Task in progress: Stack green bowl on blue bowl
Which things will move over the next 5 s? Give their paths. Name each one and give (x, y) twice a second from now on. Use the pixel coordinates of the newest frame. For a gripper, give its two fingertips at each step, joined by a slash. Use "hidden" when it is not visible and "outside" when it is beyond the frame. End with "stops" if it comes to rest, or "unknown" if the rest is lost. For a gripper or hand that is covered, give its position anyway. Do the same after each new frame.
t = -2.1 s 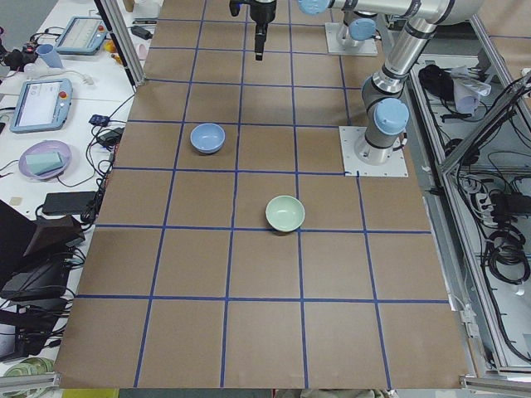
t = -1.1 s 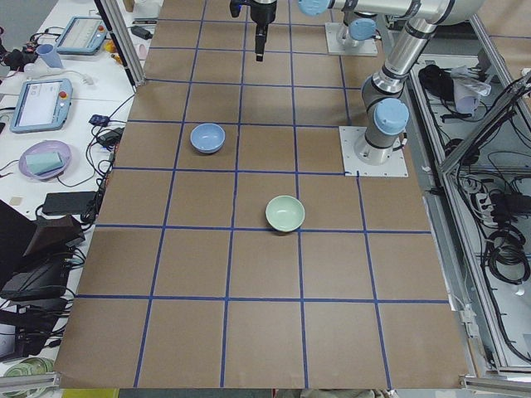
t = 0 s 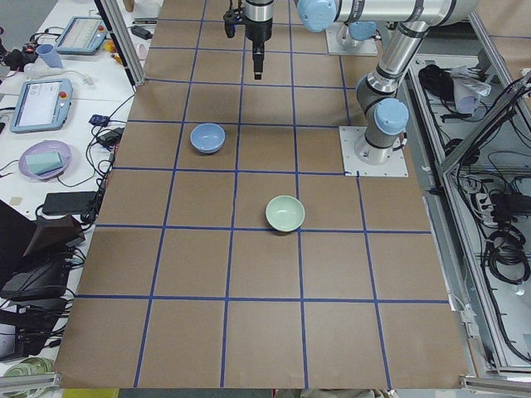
robot's left gripper: (258, 82)/(257, 64) (256, 116)/(253, 96) (269, 165)/(267, 143) (278, 206)/(275, 182) (278, 228)/(277, 203) (281, 239)/(281, 214) (283, 240)/(283, 216) (286, 241)/(286, 217) (288, 240)/(288, 218) stops

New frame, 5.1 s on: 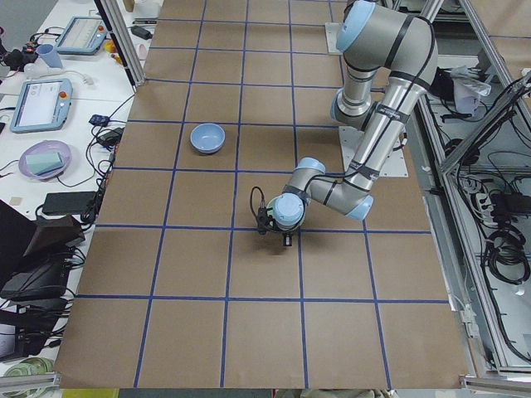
green bowl: (285, 214) (285, 213) (286, 212) (285, 209) (283, 206) (271, 189) (252, 163) (233, 138) (221, 130) (211, 126) (204, 124)
robot's left gripper: (288, 238)/(288, 222) (288, 233)/(288, 228) (288, 232)/(288, 228) (287, 230)/(287, 227) (286, 227)/(286, 225) (275, 217)/(275, 214) (249, 184)/(249, 181) (233, 156)/(233, 154) (216, 140)/(215, 137) (208, 139)/(208, 136) (208, 141)/(207, 139)

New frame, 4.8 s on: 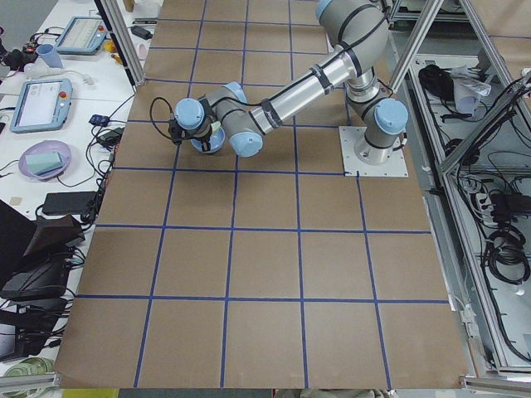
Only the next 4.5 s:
green bowl: (204, 124) (204, 124) (204, 126) (205, 130) (206, 135) stops
robot's left gripper: (208, 140)/(207, 138) (209, 143)/(208, 140) (209, 140)/(208, 138) (207, 142)/(207, 139) (208, 150)/(205, 129) (209, 142)/(207, 120) (216, 108)/(217, 89) (233, 81)/(235, 64) (250, 63)/(250, 47) (254, 61)/(254, 45)

